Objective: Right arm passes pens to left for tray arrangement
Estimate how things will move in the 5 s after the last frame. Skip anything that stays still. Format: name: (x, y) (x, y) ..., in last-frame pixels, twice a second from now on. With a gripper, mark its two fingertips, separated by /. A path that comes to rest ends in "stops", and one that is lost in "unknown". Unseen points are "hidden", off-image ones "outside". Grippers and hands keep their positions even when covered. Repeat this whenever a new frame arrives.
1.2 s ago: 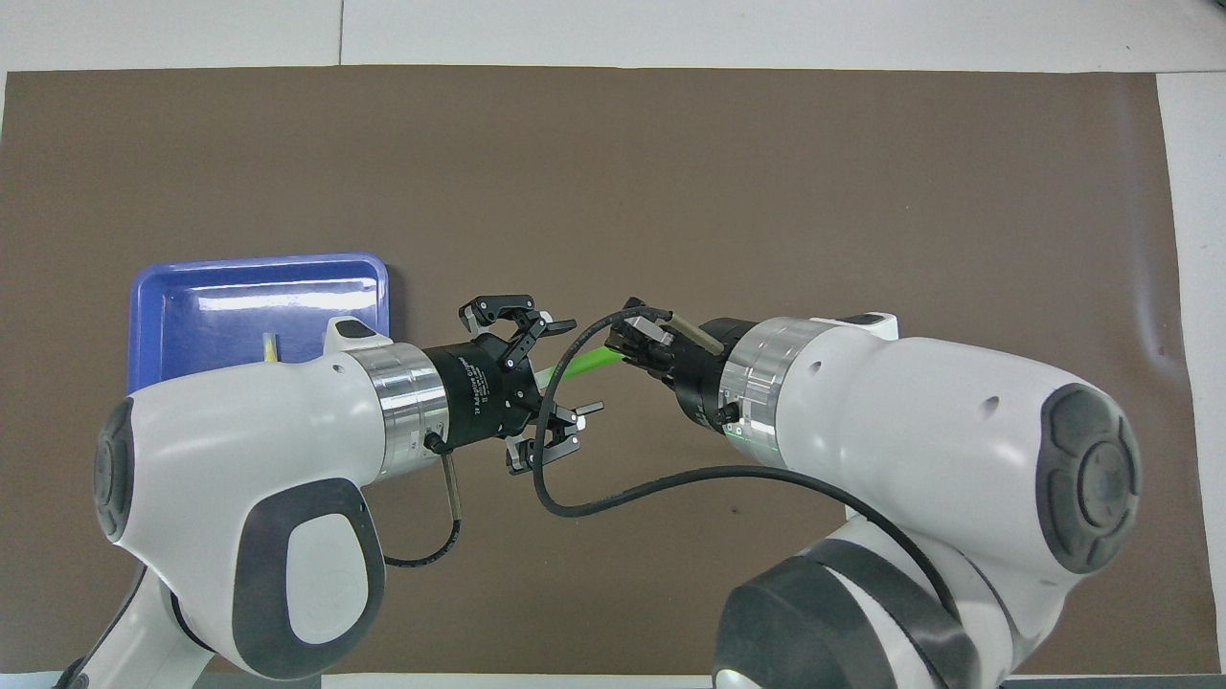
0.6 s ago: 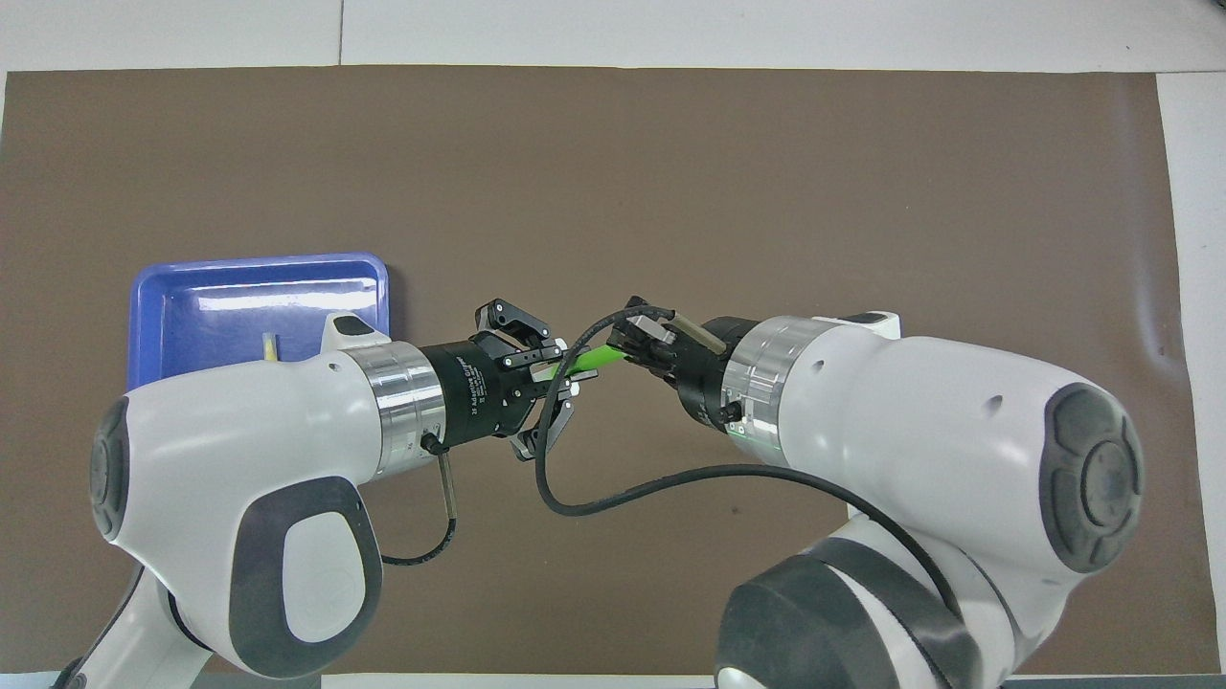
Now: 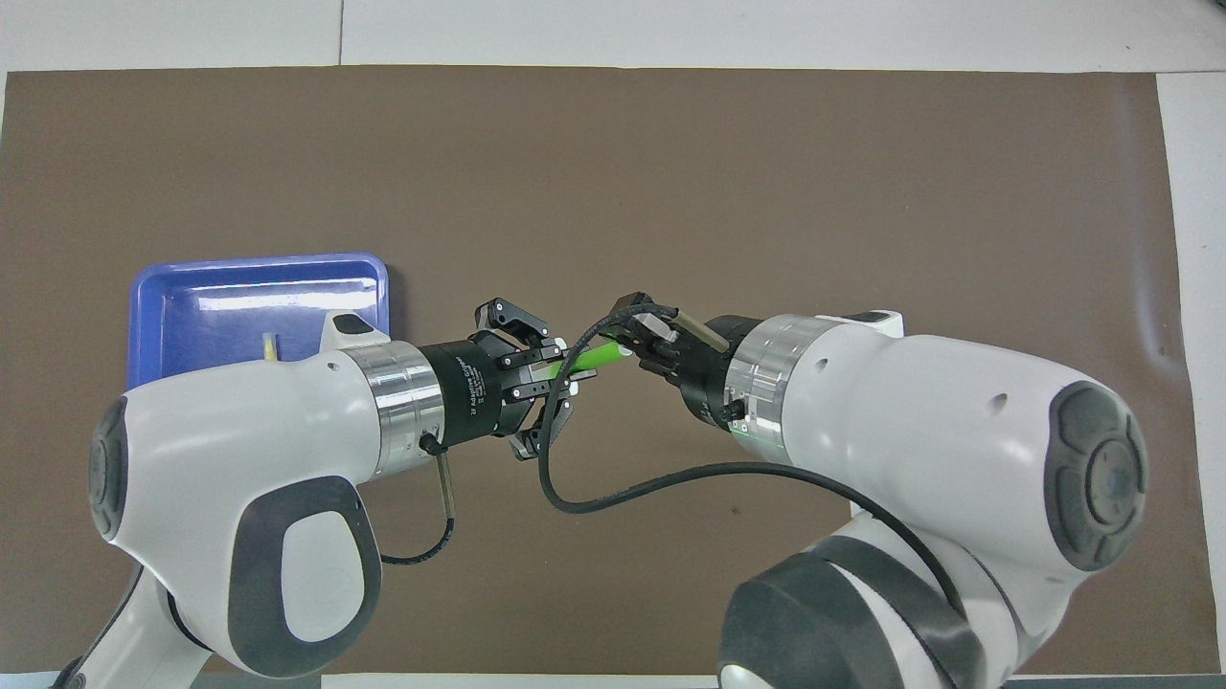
green pen: (584, 362) (524, 340) (431, 348) (281, 372) (211, 374) (206, 368) (223, 367) stops
robot's left gripper: (579, 349)/(584, 366) (533, 324)/(537, 341) (379, 344)/(375, 359) (246, 377)/(234, 383) (219, 367)/(207, 369) (214, 361)/(202, 362) (224, 359)/(191, 363) (234, 352)/(167, 361) (227, 333)/(155, 340) (255, 319)/(172, 327) (251, 355)/(152, 361)
robot's right gripper: (655, 362)/(605, 323) (829, 372)/(751, 326) (1030, 347)/(936, 323) (1099, 353)/(999, 345) (1120, 349)/(1024, 344) (1128, 351)/(1032, 344) (1175, 337)/(1078, 330) (1206, 328)/(1105, 322) stops

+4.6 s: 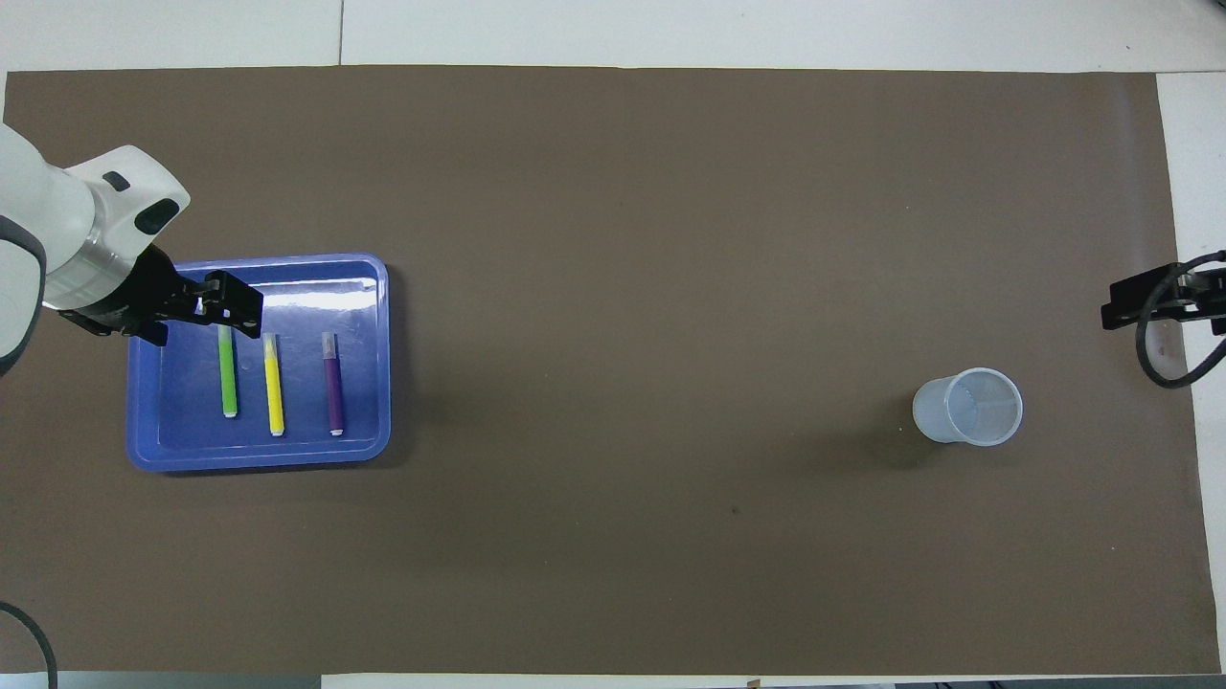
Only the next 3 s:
robot's left gripper: (252, 324)/(166, 332) (247, 356)/(147, 361) (216, 337)/(110, 344) (243, 339)/(139, 344) (243, 343)/(138, 347) (237, 336)/(132, 341) (229, 326)/(124, 332)

